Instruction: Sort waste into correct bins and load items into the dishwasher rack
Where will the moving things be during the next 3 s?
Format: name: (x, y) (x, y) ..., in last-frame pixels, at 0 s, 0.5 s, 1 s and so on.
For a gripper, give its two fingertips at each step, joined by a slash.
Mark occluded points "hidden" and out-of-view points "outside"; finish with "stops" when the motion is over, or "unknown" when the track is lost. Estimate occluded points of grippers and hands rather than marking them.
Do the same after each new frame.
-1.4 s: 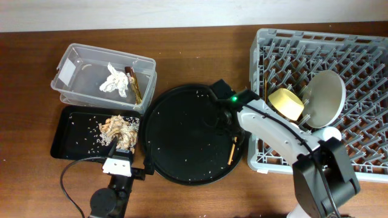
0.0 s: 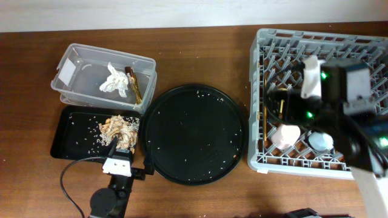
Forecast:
robot's right gripper: (265, 96)/(300, 96) (303, 124)/(348, 116) (264, 137)/(296, 129) (261, 138)/(292, 130) stops

